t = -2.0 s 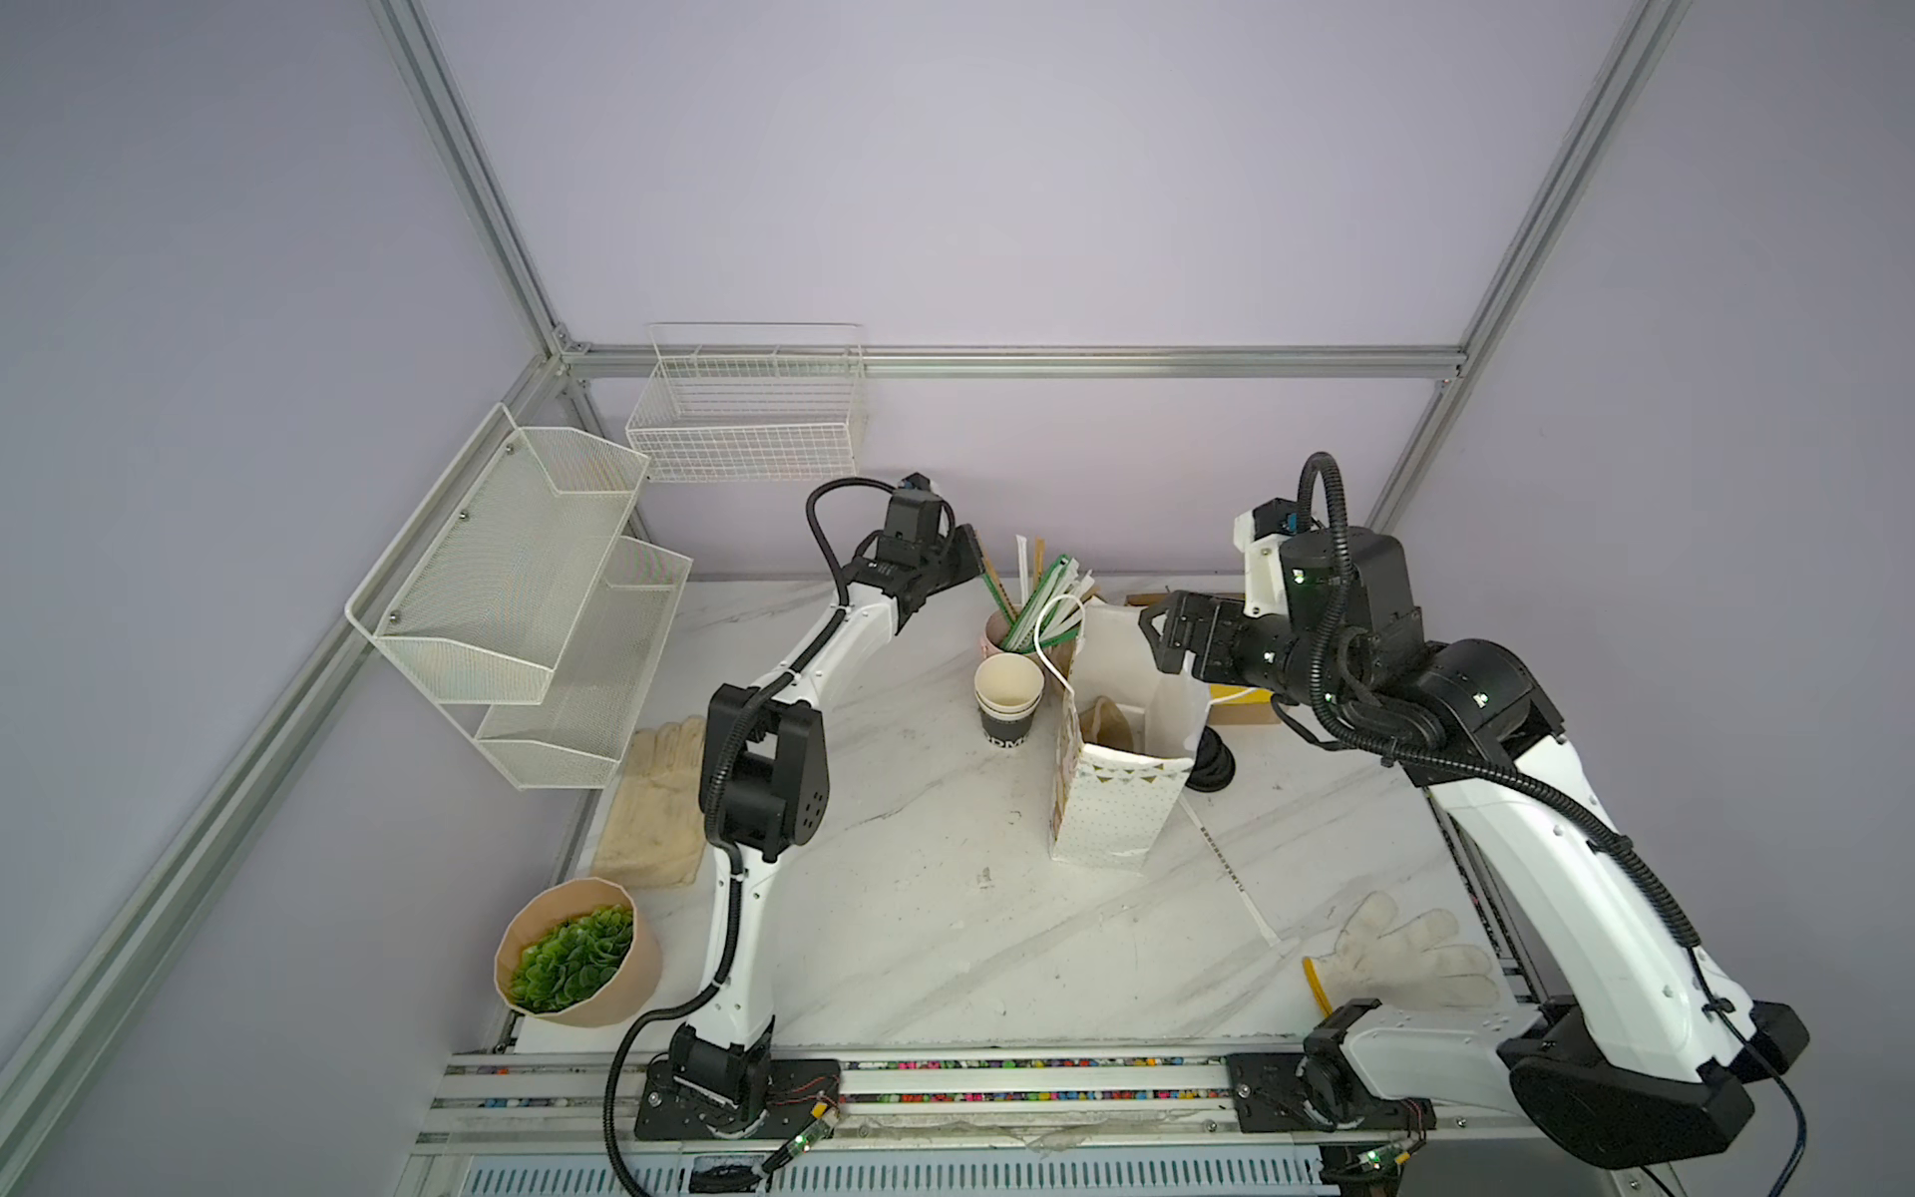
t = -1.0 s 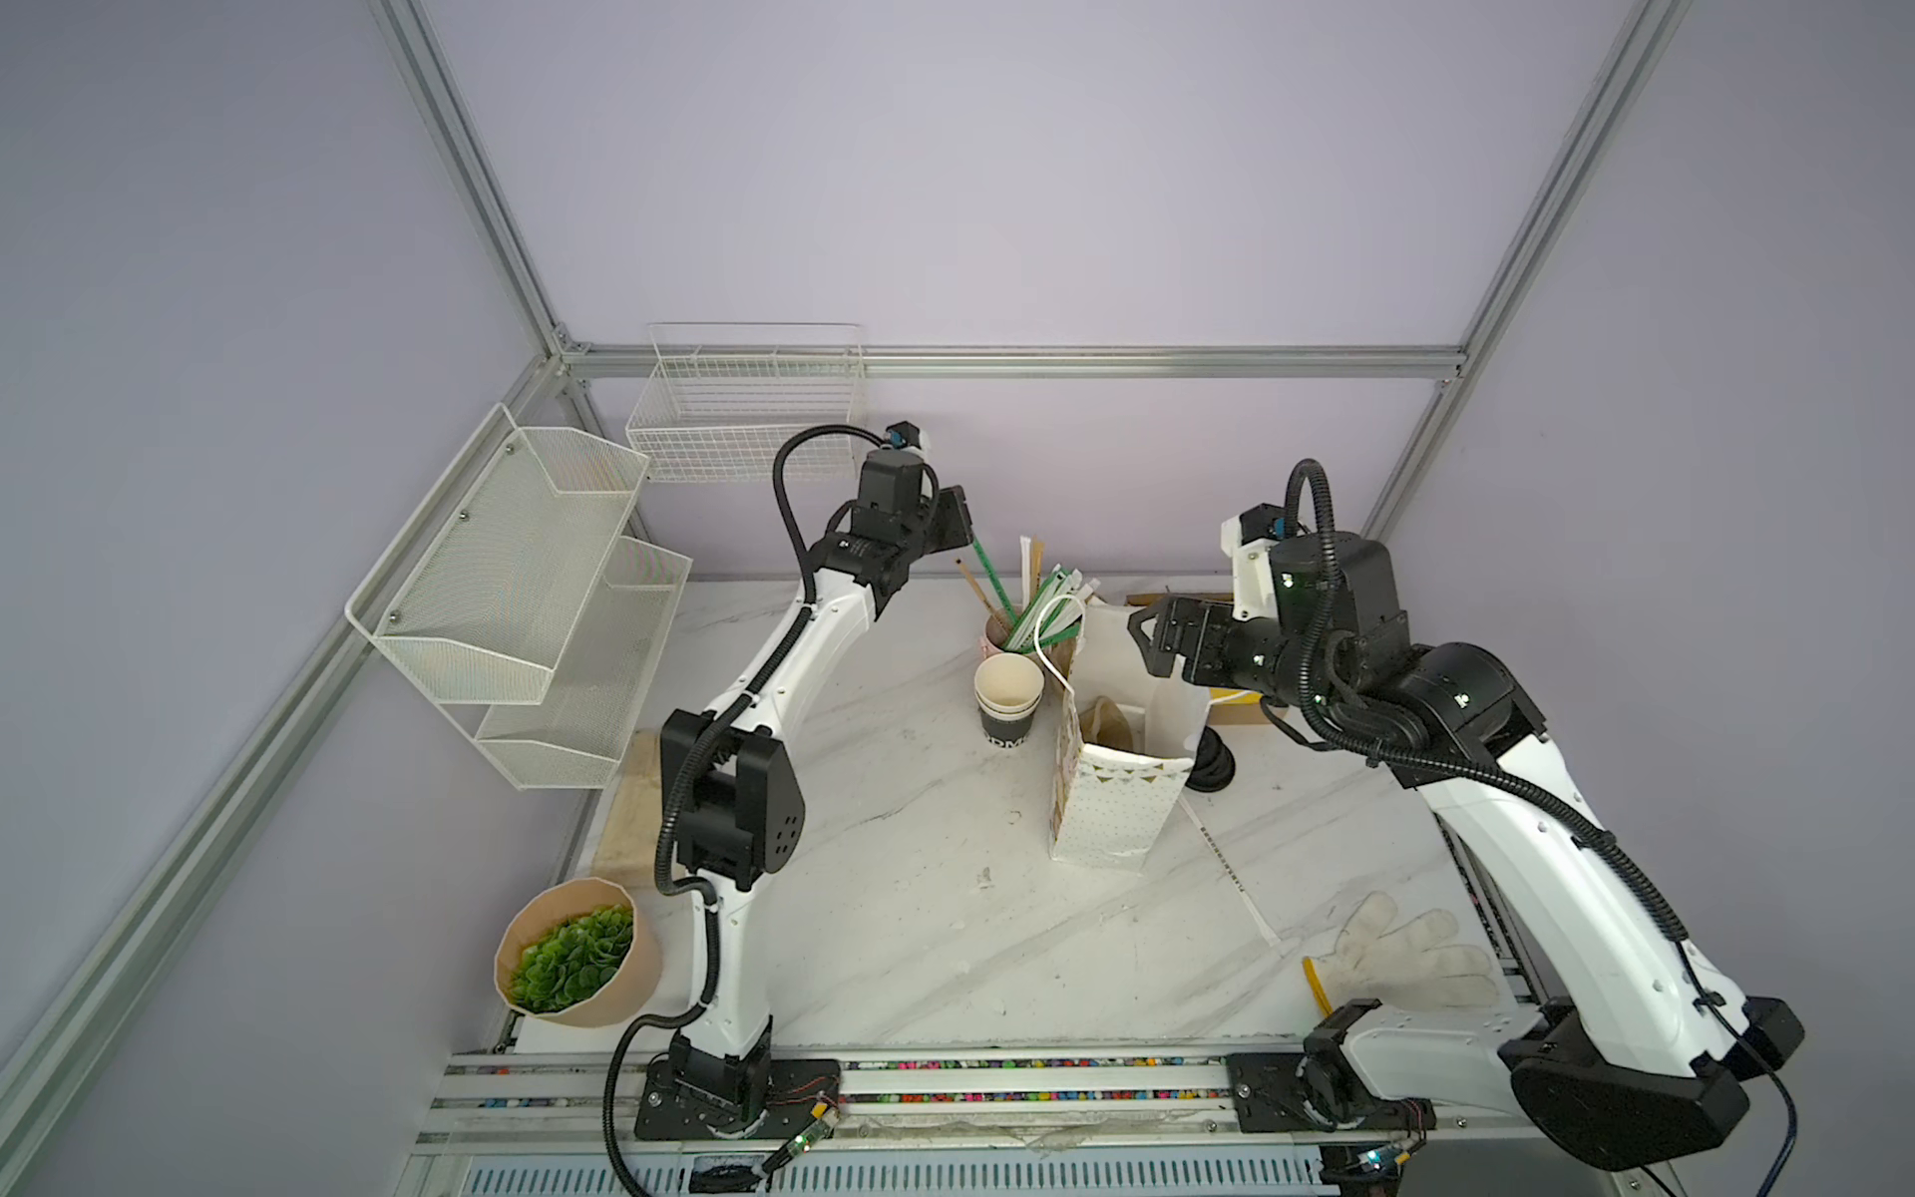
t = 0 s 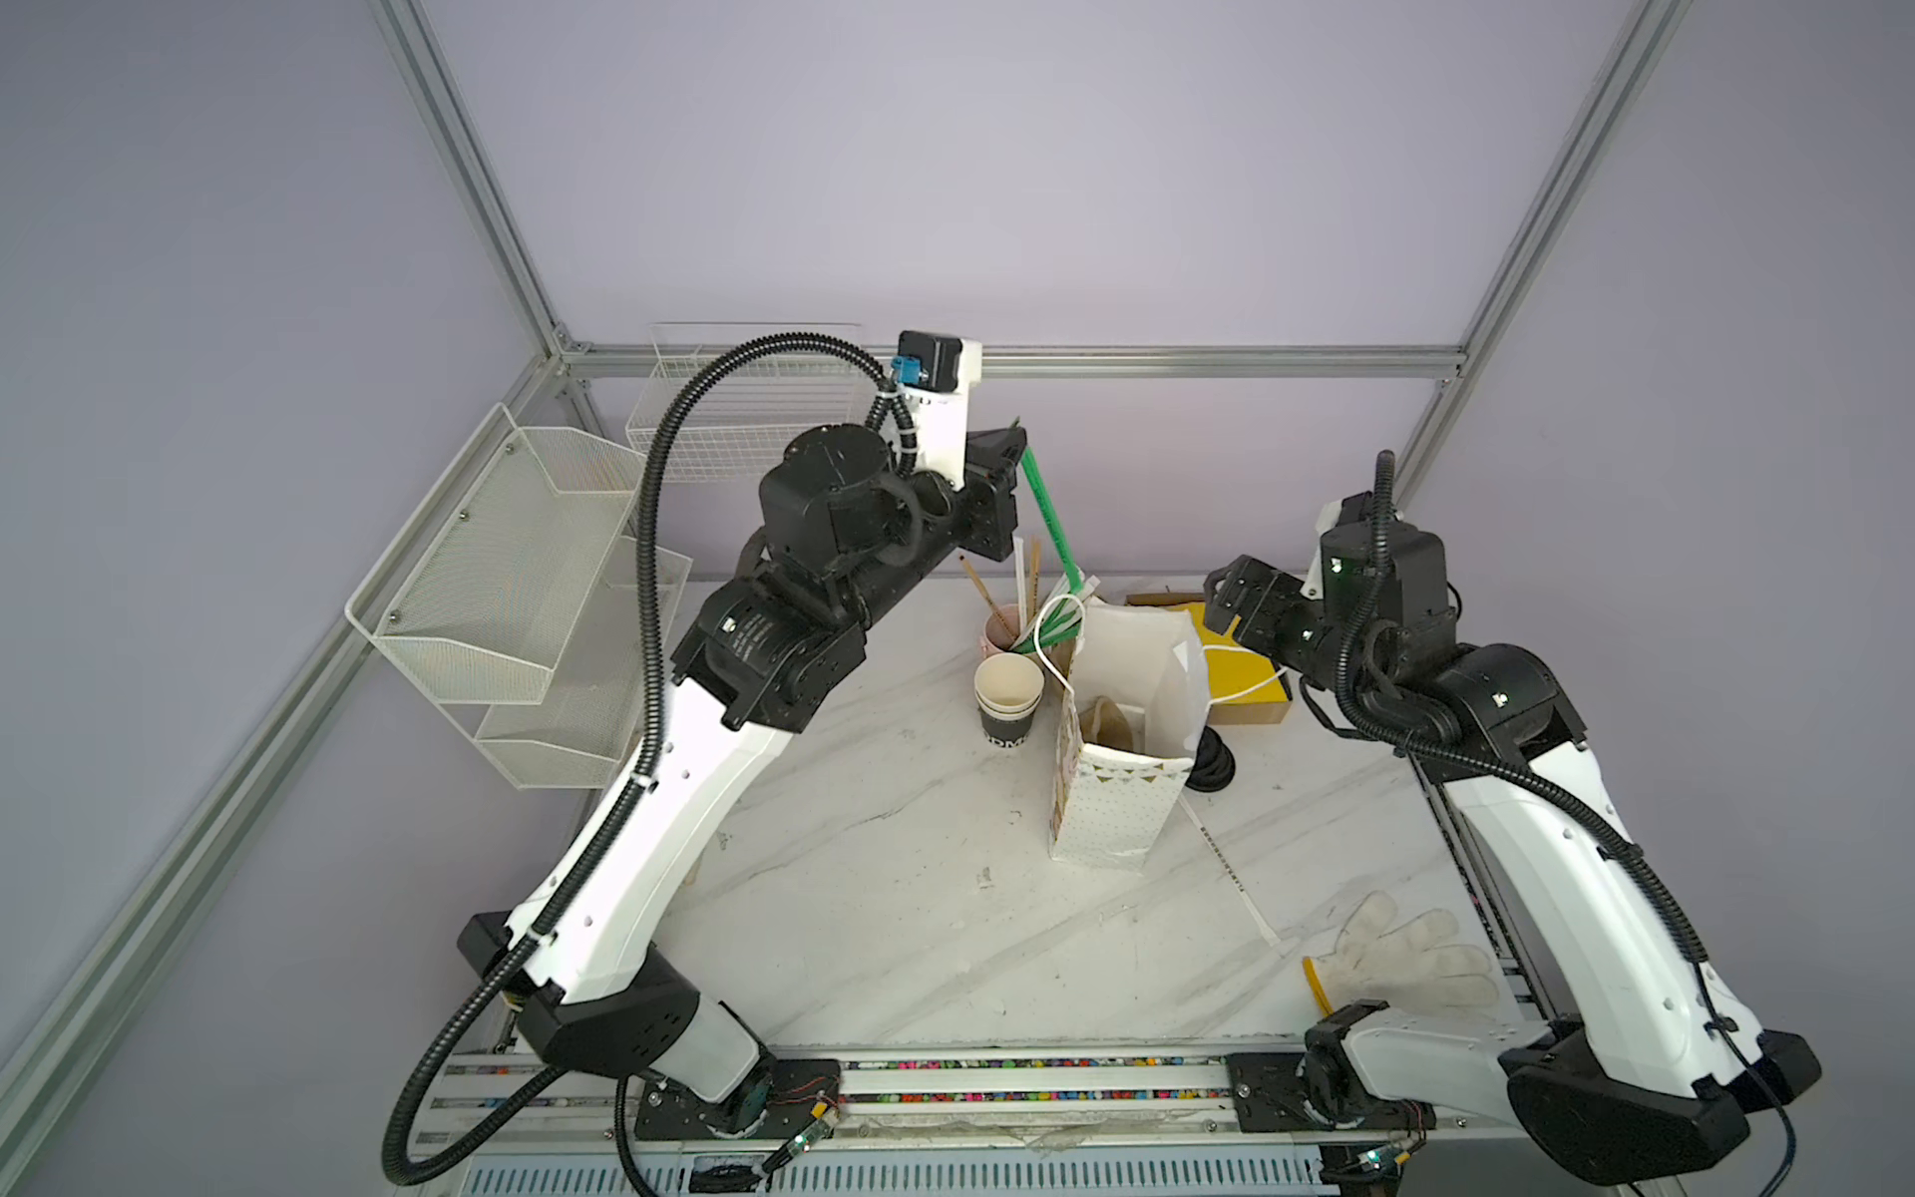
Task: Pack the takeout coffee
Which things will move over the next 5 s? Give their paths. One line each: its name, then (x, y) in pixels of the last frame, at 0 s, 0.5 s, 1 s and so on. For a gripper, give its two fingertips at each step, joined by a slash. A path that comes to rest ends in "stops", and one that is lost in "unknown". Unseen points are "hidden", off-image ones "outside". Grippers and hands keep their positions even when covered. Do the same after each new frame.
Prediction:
green wrapped straw: (1053, 518) (1096, 616) (1125, 682) (1104, 697) stops
robot's left gripper: (1019, 434)/(1022, 435) (1120, 525)/(1122, 526) (1156, 591)/(1158, 592) (1144, 606)/(1170, 625) (1063, 532)/(1147, 580) (923, 563)/(1026, 597) (874, 637)/(972, 666) (864, 648)/(961, 676) stops
robot's right gripper: (1213, 579)/(1286, 616) (1252, 559)/(1313, 606) (1244, 576)/(1292, 622) (1219, 611)/(1264, 656) (1207, 631)/(1253, 669) (1181, 651)/(1219, 675) (1193, 660)/(1207, 668) (1197, 655)/(1199, 656) (1205, 635)/(1207, 636) stops

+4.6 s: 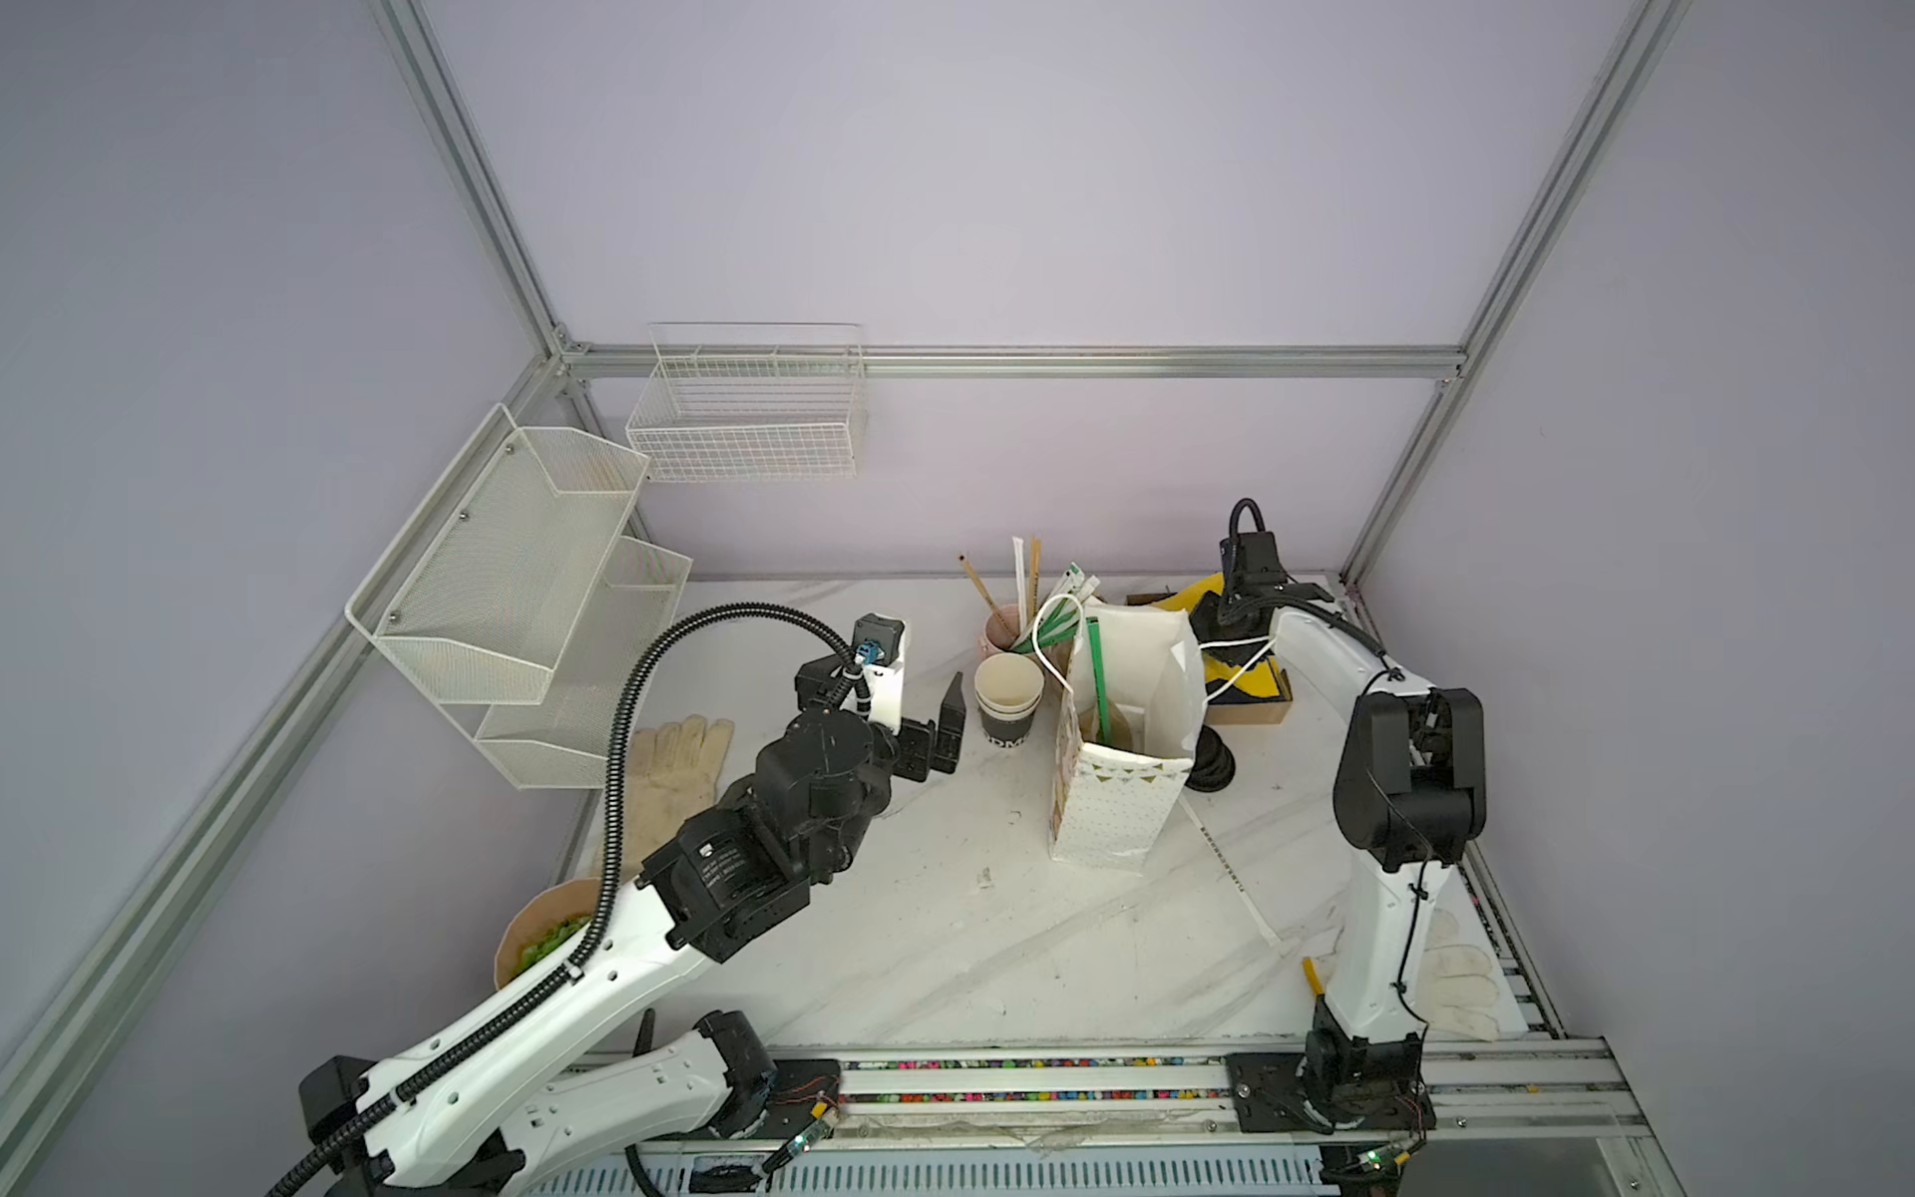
robot's right gripper: (1205, 638)/(1207, 639) (1207, 625)/(1210, 627) (1197, 630)/(1228, 650) (1167, 673)/(1193, 685) (1168, 676)/(1172, 678) (1154, 666)/(1181, 680) (1139, 683)/(1165, 694) (1147, 690)/(1151, 692) (1171, 657)/(1173, 658) (1196, 622)/(1197, 623) (1194, 631)/(1195, 632)

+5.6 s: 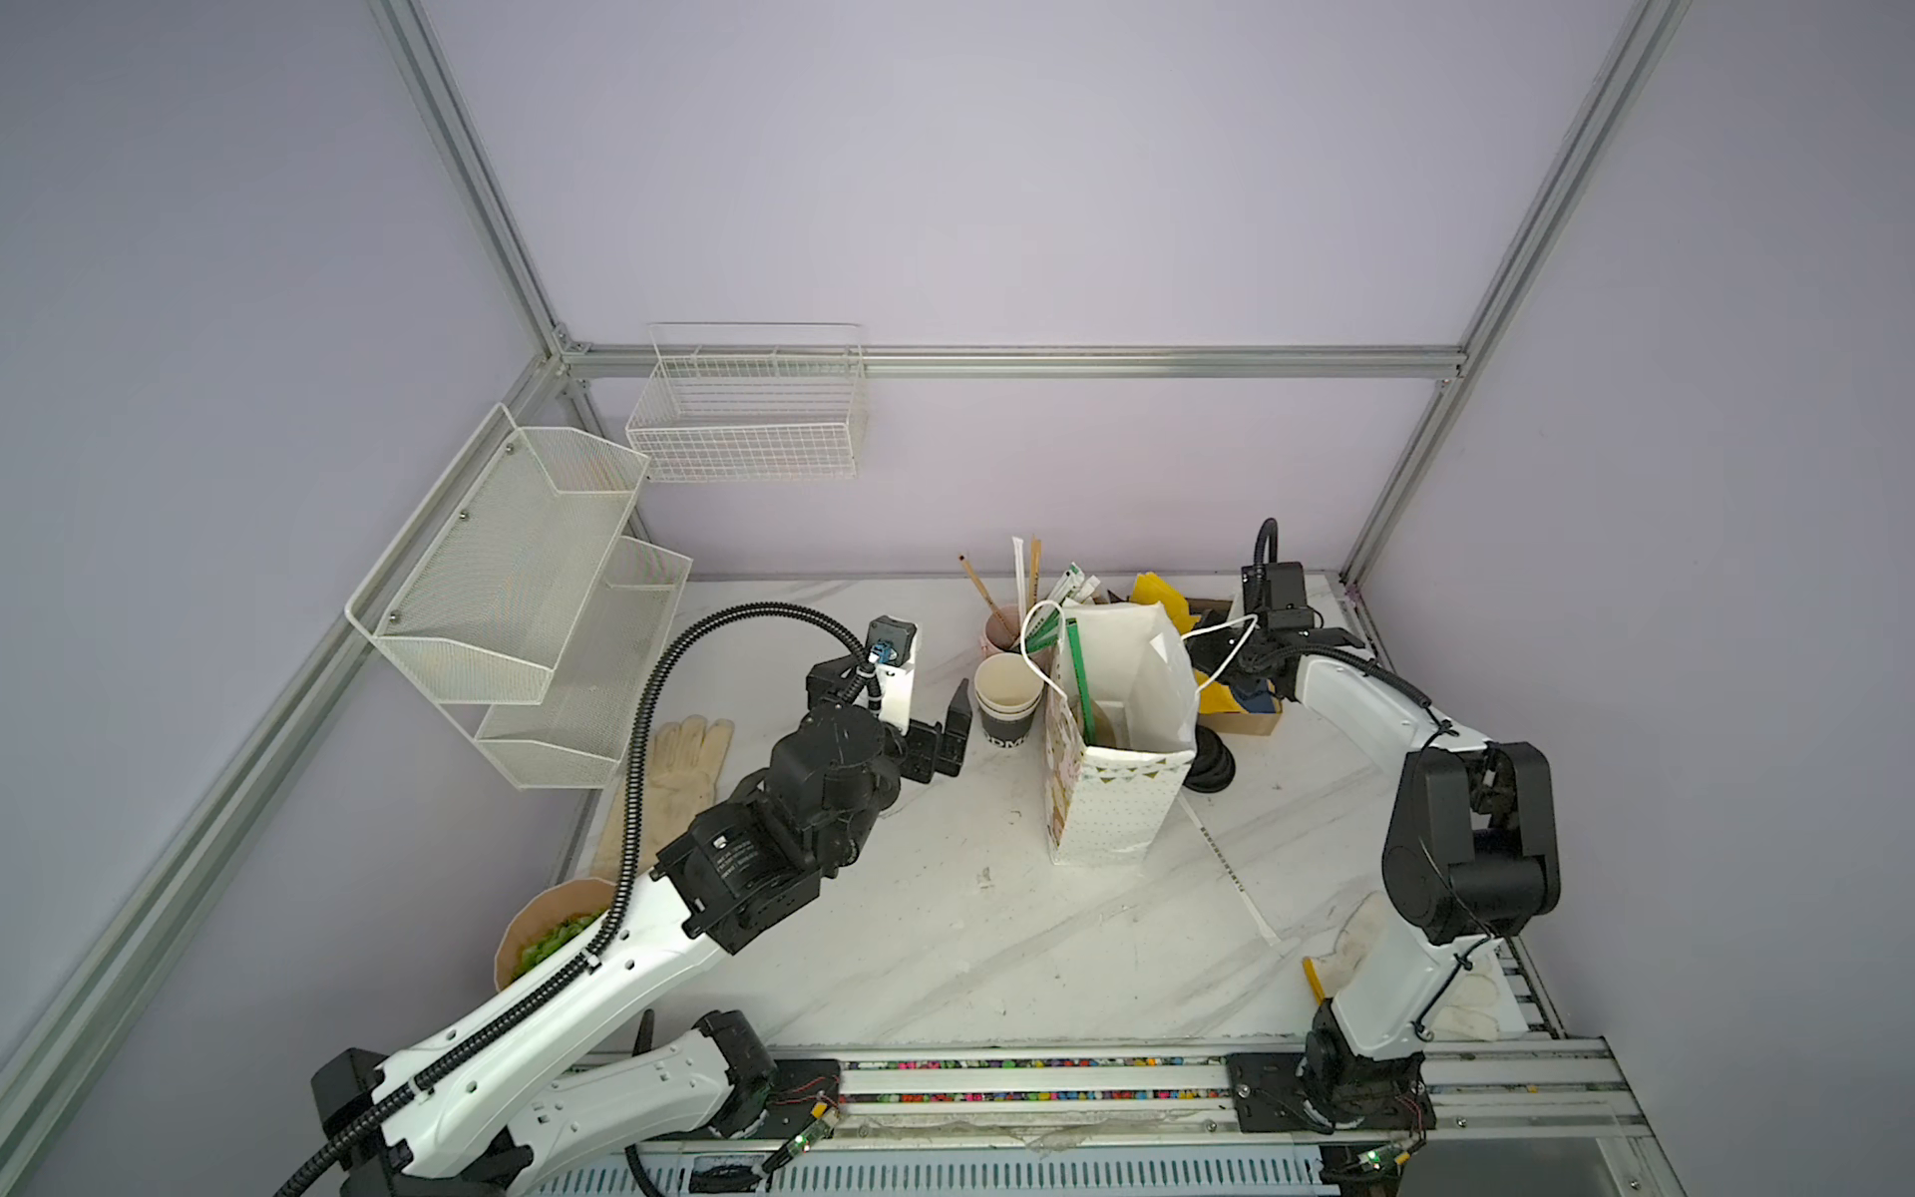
yellow napkin: (1191, 640) (1188, 643) (1182, 637) (1206, 621) (1231, 605) (1249, 580) (1242, 518) (1140, 566) (1140, 652) (1122, 703) (1116, 718)
robot's right gripper: (1186, 647)/(1195, 652) (1187, 660)/(1189, 662) (1159, 668)/(1184, 685) (1162, 681)/(1164, 682) (1225, 612)/(1227, 614) (1257, 556)/(1259, 557) (1270, 505)/(1271, 506) (1171, 561)/(1173, 561) (1149, 665)/(1152, 665) (1119, 718)/(1122, 719) (1105, 660)/(1138, 668)

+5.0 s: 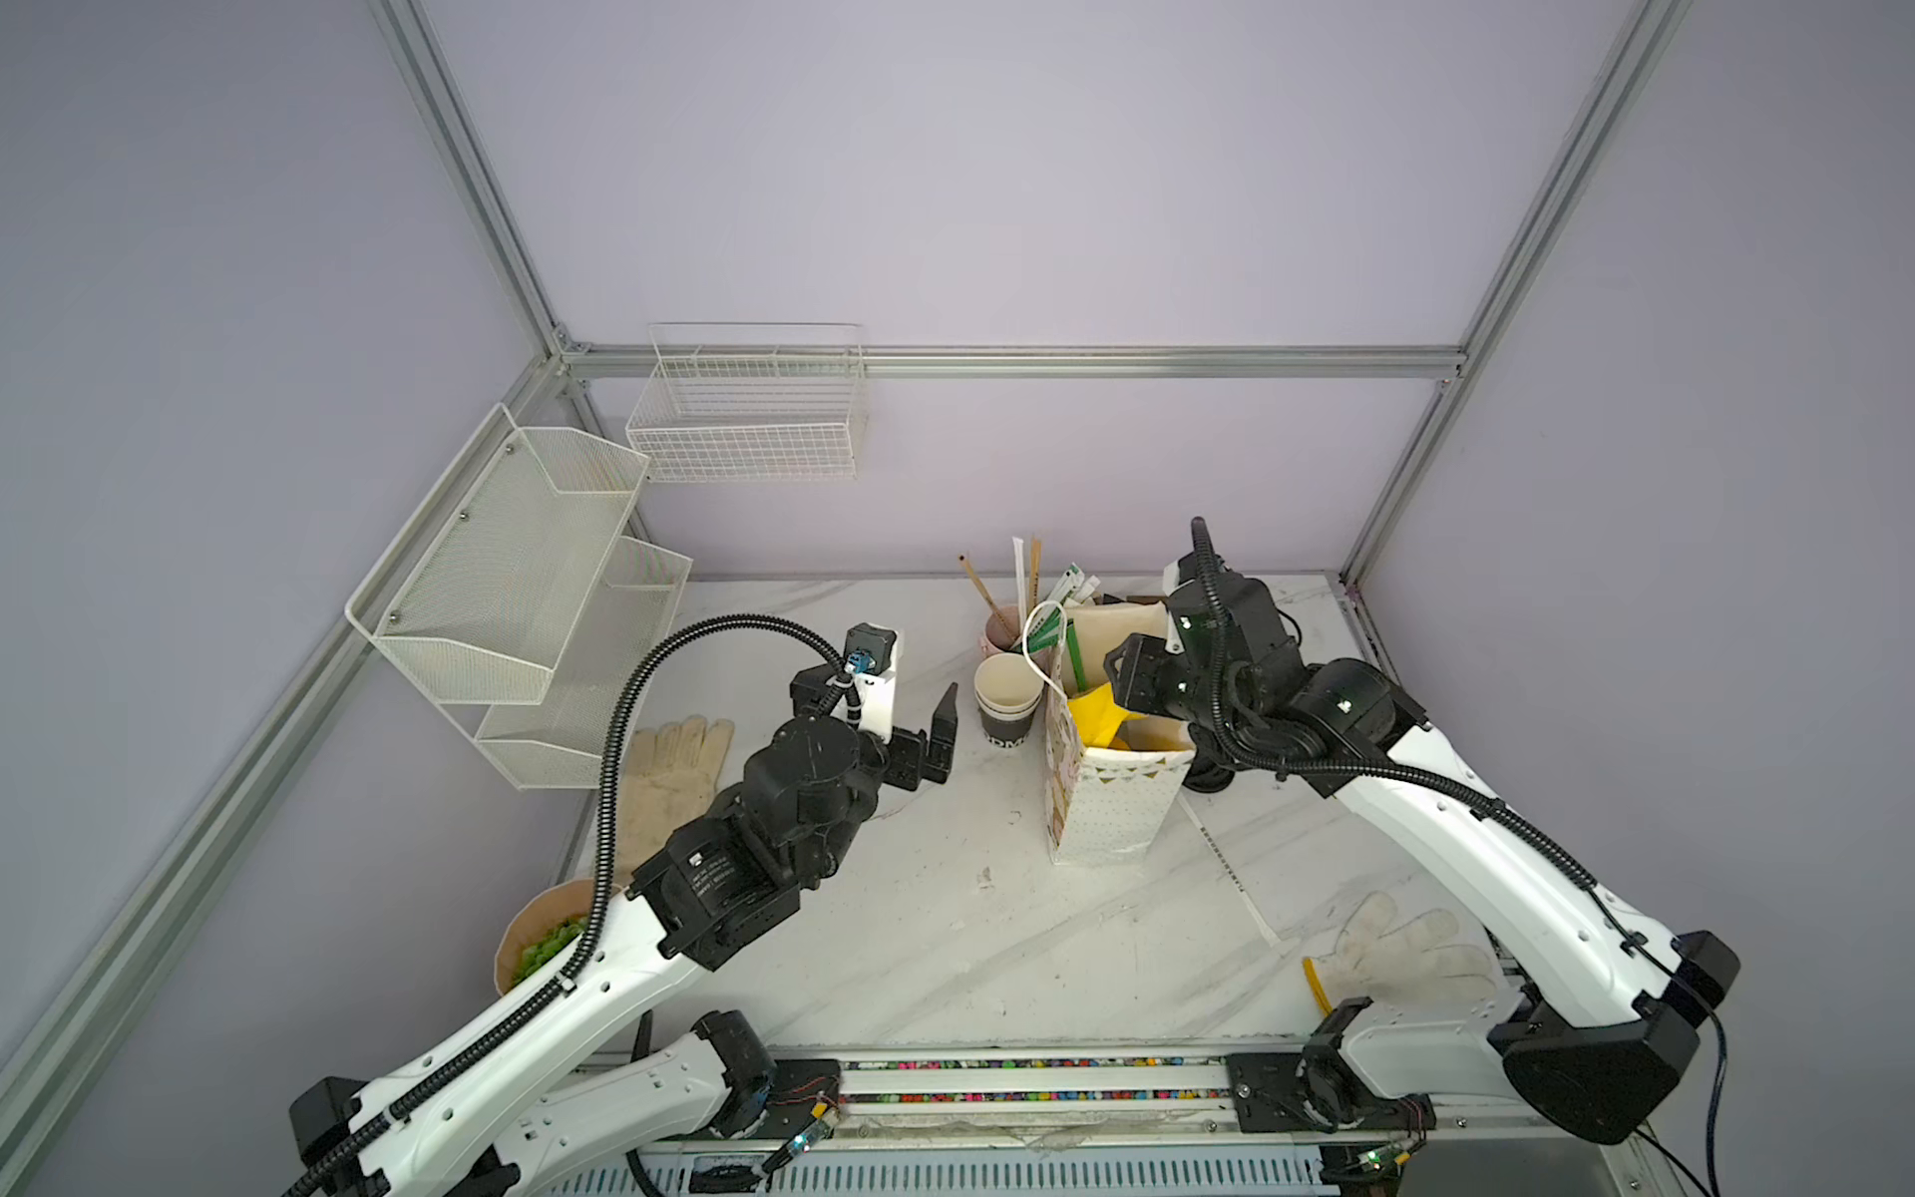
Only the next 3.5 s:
robot's left gripper: (858, 658)/(953, 687) (858, 658)/(953, 687) (861, 664)/(954, 690) (781, 674)/(875, 671) (724, 725)/(810, 705) (700, 736)/(780, 708) (707, 750)/(782, 731) (712, 735)/(786, 720)
robot's right gripper: (1105, 660)/(1138, 668) (1084, 677)/(1115, 683) (1100, 593)/(1151, 603) (1268, 575)/(1347, 618) (1304, 636)/(1378, 683) (1354, 641)/(1419, 698) (1289, 693)/(1356, 732) (1242, 690)/(1312, 710)

